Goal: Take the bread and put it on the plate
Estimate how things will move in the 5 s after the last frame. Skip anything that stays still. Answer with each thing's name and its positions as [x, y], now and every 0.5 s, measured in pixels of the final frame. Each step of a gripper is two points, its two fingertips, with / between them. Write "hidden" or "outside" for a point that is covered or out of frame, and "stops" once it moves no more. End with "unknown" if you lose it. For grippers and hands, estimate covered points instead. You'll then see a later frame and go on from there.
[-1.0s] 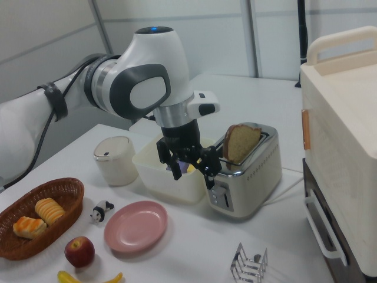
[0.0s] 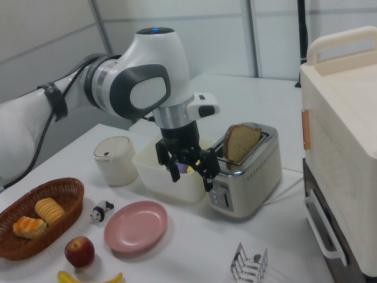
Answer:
slice of bread: [242, 145] [242, 145] [242, 145] [242, 145] [242, 145] [242, 145] [242, 145] [242, 145] [242, 143] [241, 123] [222, 119]
gripper: [209, 189]/[179, 181] [209, 189]/[179, 181] [209, 189]/[179, 181] [214, 184]/[186, 175] [225, 171]/[199, 160] [231, 157]/[206, 142] [235, 150]/[212, 135] [232, 152]/[215, 142] [231, 149]/[226, 147] [227, 131]/[225, 129] [218, 106]/[215, 104]

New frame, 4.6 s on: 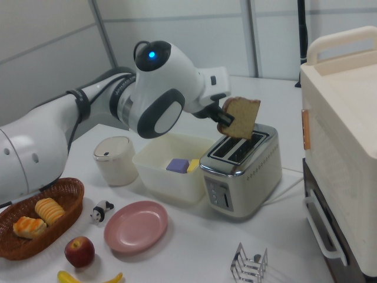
slice of bread: [240, 118] [217, 119] [195, 126] [175, 158] [155, 189] [147, 207] [147, 217] [146, 226] [146, 230] stops
gripper: [226, 125]/[223, 123] [212, 105]/[209, 103] [179, 128]/[176, 126] [146, 157]/[143, 156] [139, 186]/[136, 185] [138, 198]/[135, 198] [139, 200]/[124, 197] [140, 196]/[114, 191] [154, 182]/[128, 177] [185, 183]/[158, 175] [202, 188]/[174, 179]

